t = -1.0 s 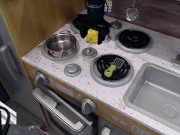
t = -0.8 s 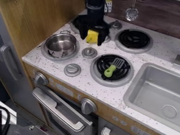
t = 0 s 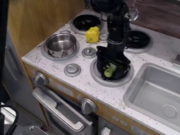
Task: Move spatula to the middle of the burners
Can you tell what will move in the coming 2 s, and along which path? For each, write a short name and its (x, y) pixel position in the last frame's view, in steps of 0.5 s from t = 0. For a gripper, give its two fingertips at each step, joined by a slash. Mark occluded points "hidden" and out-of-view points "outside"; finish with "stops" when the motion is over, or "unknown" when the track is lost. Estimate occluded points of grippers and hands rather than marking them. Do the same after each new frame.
spatula with green handle: (114, 67) (115, 67) (121, 43) (106, 38) (102, 41)
black robot gripper: (102, 72)/(118, 78) (107, 71)/(117, 75) (115, 48)/(123, 52) (99, 43)/(106, 46) (95, 47)/(103, 50)

